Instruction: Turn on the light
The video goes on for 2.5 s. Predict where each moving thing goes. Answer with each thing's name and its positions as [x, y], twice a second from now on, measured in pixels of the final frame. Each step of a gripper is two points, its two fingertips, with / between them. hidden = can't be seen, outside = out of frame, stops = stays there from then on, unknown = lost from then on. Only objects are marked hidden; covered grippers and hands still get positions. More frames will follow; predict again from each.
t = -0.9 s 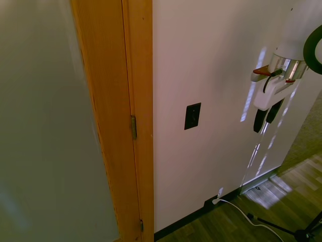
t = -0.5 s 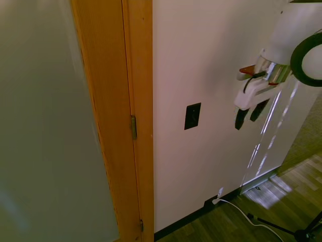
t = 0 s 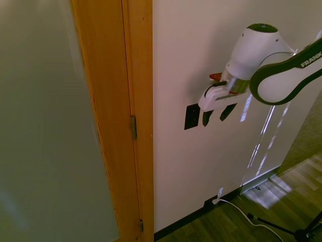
robot gripper: [205, 127]/[222, 121] [195, 126]/[211, 122] [187, 126]/[202, 123] [186, 125]/[197, 123] [187, 123]/[195, 122] [189, 117]/[194, 116]

